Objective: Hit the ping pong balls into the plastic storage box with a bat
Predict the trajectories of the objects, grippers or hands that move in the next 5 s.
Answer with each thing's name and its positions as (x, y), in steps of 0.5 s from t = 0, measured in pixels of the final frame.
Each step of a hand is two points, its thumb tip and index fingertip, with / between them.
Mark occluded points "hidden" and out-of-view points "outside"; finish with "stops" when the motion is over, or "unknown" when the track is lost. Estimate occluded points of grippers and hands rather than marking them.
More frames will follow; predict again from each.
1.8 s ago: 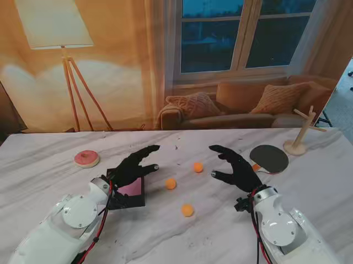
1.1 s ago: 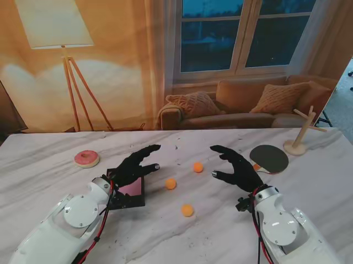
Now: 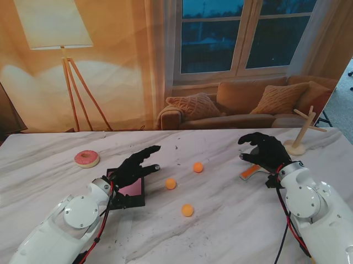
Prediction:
red and black ping pong bat: (266, 161) (266, 161) (266, 161) (266, 161) (266, 161) (266, 161) (267, 161) (273, 169) (270, 174) (259, 176) (247, 175)
right black robot hand: (240, 156)/(239, 143) (248, 166)/(240, 156) (252, 173)/(242, 164) (252, 178)/(243, 168) (251, 180)/(242, 170) (252, 180)/(244, 169) (252, 179)/(245, 167) (251, 179)/(247, 169) (244, 174)/(242, 165) (234, 167)/(235, 158) (230, 161)/(231, 152)

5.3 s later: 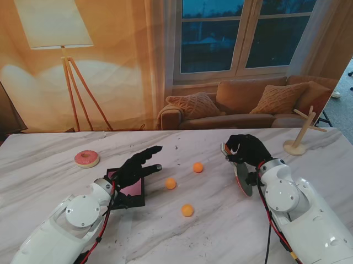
red and black ping pong bat: (240, 173) (232, 171) (237, 171) (244, 172) (248, 172) (249, 172) (250, 172) (253, 174) (253, 173) (251, 173) (247, 172)
right black robot hand: (227, 158)/(228, 148) (223, 155)/(227, 145) (235, 156)/(239, 146) (248, 158)/(252, 149) (256, 160)/(256, 150) (258, 161)/(256, 152) (259, 163)/(254, 154) (258, 164)/(252, 154) (253, 170)/(248, 158) (249, 170)/(246, 160) (245, 168)/(244, 163)

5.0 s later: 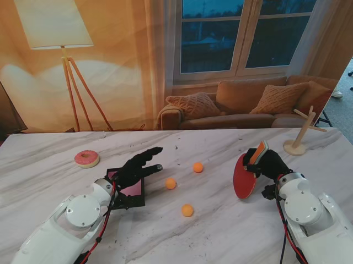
red and black ping pong bat: (247, 172) (239, 167) (232, 164) (232, 166) (232, 167) stops
orange ping pong ball: (198, 167) (198, 167) (198, 167) (198, 167) (198, 167) (198, 167) (198, 167) (197, 168) (194, 171) (192, 173) (191, 174)
left black robot hand: (162, 167)/(163, 148) (162, 166)/(163, 148) (167, 161)/(172, 144) (180, 162)/(186, 149) (193, 166)/(198, 157) (197, 171)/(203, 162) (200, 175)/(207, 166) (201, 176)/(206, 171) (197, 179)/(201, 173) (194, 181)/(200, 175) (190, 181)/(198, 176)
right black robot hand: (245, 168)/(244, 163) (240, 160)/(242, 158) (232, 157)/(234, 155) (233, 159)/(235, 157) (234, 161)/(236, 159) stops

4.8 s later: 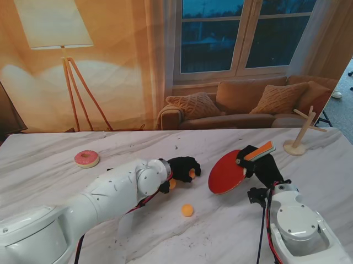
red and black ping pong bat: (234, 168) (233, 168) (229, 168) (219, 164) (208, 159) (184, 158) (171, 159) (163, 162) stops
orange ping pong ball: (191, 173) (191, 174) (192, 170) (175, 161) (156, 152) (133, 148) (119, 144) (116, 143) (122, 140) (133, 137) (140, 139)
left black robot hand: (191, 180)/(199, 175) (189, 181)/(197, 177) (190, 177)/(198, 172) (174, 169)/(181, 163) (156, 160)/(163, 153) (134, 157)/(140, 149) (122, 153)/(127, 144) (119, 150)/(124, 142) (125, 147)/(131, 138) (137, 143)/(142, 135) (143, 144)/(148, 136)
right black robot hand: (237, 161)/(238, 159) (236, 161)/(238, 159) (232, 160)/(234, 158) (221, 155)/(224, 153) (211, 150)/(213, 148) (187, 148)/(189, 146) (174, 148)/(177, 146) (166, 153)/(169, 150) (164, 153)/(167, 150) stops

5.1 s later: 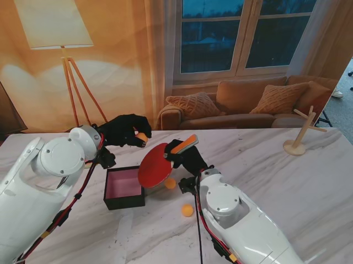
red and black ping pong bat: (161, 162) (164, 162) (165, 161) (163, 160) (169, 160) (188, 156) (208, 154) (216, 154) stops
orange ping pong ball: (141, 139) (142, 139) (143, 139) (144, 165) (130, 183) (134, 180) (136, 179) (136, 179) hidden hidden hidden
left black robot hand: (145, 145)/(149, 137) (146, 145)/(151, 137) (146, 145)/(152, 137) (150, 146)/(157, 138) (151, 147)/(157, 138) (157, 152)/(165, 141) (166, 162)/(174, 152) (173, 175)/(180, 166) (179, 187)/(185, 173) (178, 190)/(184, 177) (177, 191)/(184, 181)
right black robot hand: (164, 156)/(167, 152) (167, 155)/(169, 152) (167, 155)/(169, 152) (167, 154)/(169, 150) (172, 154)/(174, 150) (189, 151)/(192, 147) (210, 150)/(213, 147) (218, 150)/(220, 147) stops

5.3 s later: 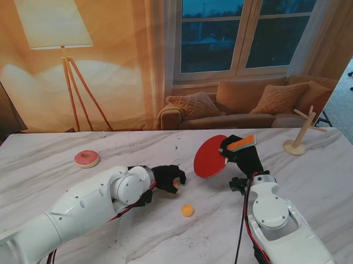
red and black ping pong bat: (217, 155) (216, 155) (216, 155) (215, 154) (213, 154) (210, 155) (198, 156) (182, 157) (168, 160) (167, 162) (166, 163)
orange ping pong ball: (173, 185) (174, 186) (174, 187) (173, 186) (170, 179) (164, 168) (155, 157) (144, 147) (137, 137) (136, 133) (136, 130)
left black robot hand: (176, 192)/(183, 183) (175, 192)/(182, 186) (174, 193)/(181, 187) (174, 192)/(180, 186) (170, 186)/(177, 180) (165, 175)/(171, 169) (156, 165)/(162, 158) (146, 154)/(152, 146) (138, 145)/(145, 136) (138, 141)/(144, 132) (138, 138)/(144, 130)
right black robot hand: (220, 150)/(222, 147) (219, 150)/(221, 147) (219, 150)/(221, 147) (218, 149)/(220, 147) (216, 149)/(218, 146) (212, 150)/(215, 147) (202, 150)/(204, 148) (186, 151)/(188, 148) (172, 153)/(174, 150) (171, 155)/(173, 152) (170, 157)/(172, 153)

